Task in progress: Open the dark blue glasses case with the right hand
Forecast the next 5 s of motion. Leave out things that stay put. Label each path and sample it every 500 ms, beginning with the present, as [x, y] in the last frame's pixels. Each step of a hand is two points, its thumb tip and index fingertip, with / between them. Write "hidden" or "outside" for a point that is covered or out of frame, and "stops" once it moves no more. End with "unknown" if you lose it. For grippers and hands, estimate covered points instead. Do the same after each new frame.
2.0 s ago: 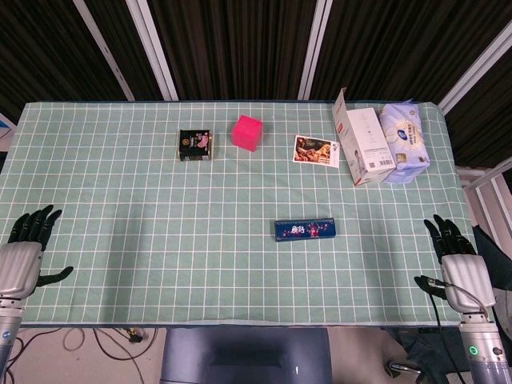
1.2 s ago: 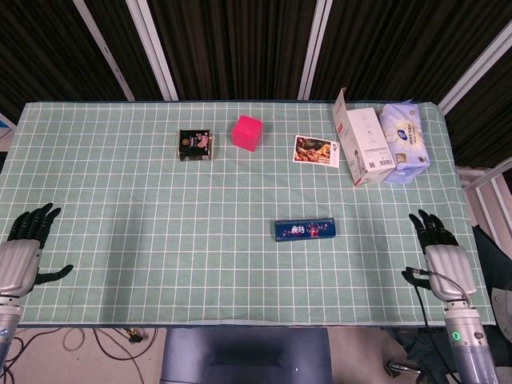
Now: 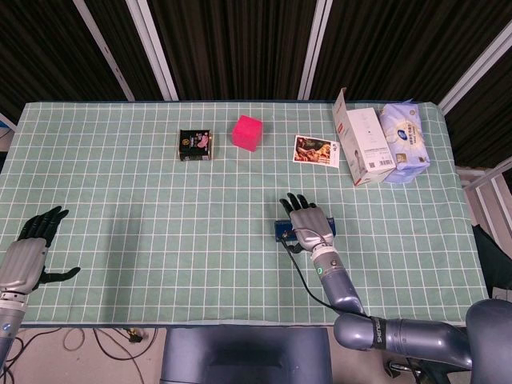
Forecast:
dark blue glasses case: [305, 230] [305, 230] [305, 228] [305, 228] [305, 228] [305, 228] [306, 227] [306, 227] [306, 227] [304, 220] [303, 214]
right robot hand: [285, 243]/[280, 200] [288, 241]/[281, 205] [290, 237]/[282, 210] [291, 237]/[283, 212] [292, 237]/[284, 213] [292, 237]/[284, 214] [292, 237]/[285, 214] [292, 235]/[285, 214] [291, 230]/[286, 213] [289, 215]/[286, 197] [284, 216]/[283, 185]

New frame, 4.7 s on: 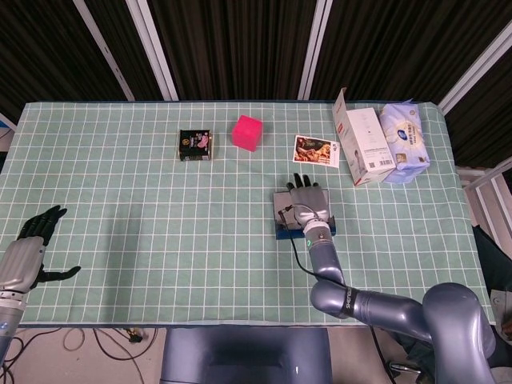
dark blue glasses case: [303, 214] [303, 214] [303, 214] [303, 215] [299, 219] [292, 232] [295, 243] [311, 248] [325, 248] [331, 245] [333, 243]
thin-framed glasses: [305, 226] [305, 226] [305, 226] [305, 227] [303, 231] [303, 239] [309, 241] [319, 239] [326, 235] [329, 232] [329, 231]
right robot hand: [286, 208]/[287, 183] [283, 223]/[280, 186] [296, 240]/[291, 209] [299, 252]/[292, 225] [292, 260]/[284, 236] [298, 277]/[290, 256] [315, 276]/[311, 259] [335, 266]/[335, 249] [348, 252]/[349, 235] [347, 240]/[350, 223] [344, 238]/[348, 221]

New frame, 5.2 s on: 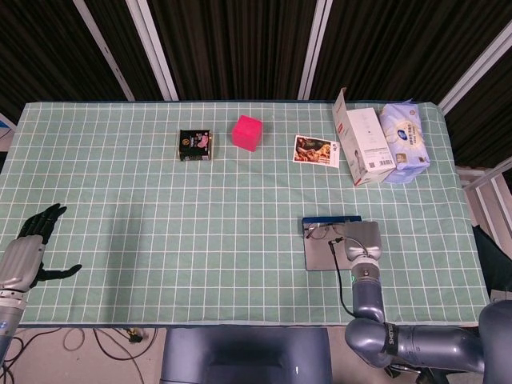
dark blue glasses case: [333, 243] [333, 243] [333, 243] [333, 243] [333, 243] [333, 243] [333, 243] [333, 243] [331, 242] [327, 240] [321, 239]
thin-framed glasses: [329, 231] [329, 231] [329, 231] [329, 231] [329, 231] [329, 231] [329, 231] [329, 231] [328, 229] [323, 227] [316, 226]
left robot hand: [81, 266]/[66, 207] [82, 266]/[67, 208] [84, 267]/[74, 209] stops
right robot hand: [344, 239]/[347, 222] [342, 239]/[341, 209] [337, 231]/[337, 207] [336, 226]/[336, 209] [336, 224]/[336, 212] [337, 224]/[337, 213] [338, 224]/[338, 214] [339, 224]/[339, 214] [338, 223]/[338, 213] [333, 220]/[332, 211] [325, 219]/[324, 208]

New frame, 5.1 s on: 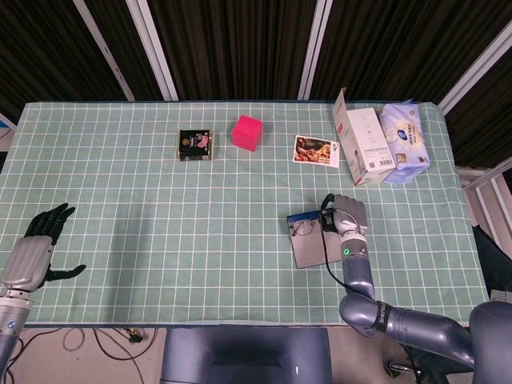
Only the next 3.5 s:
dark blue glasses case: [319, 238] [315, 234] [314, 232] [310, 229] [309, 226] [311, 225] [310, 215] [306, 205]
thin-framed glasses: [314, 226] [311, 222] [309, 220] [306, 218] [307, 228] [313, 258] stops
right robot hand: [324, 218]/[322, 208] [322, 216]/[320, 206] [320, 214]/[318, 203] [318, 211]/[317, 201] [318, 209]/[318, 198] [320, 208]/[319, 198] [318, 200]/[320, 184] [310, 194]/[325, 156]

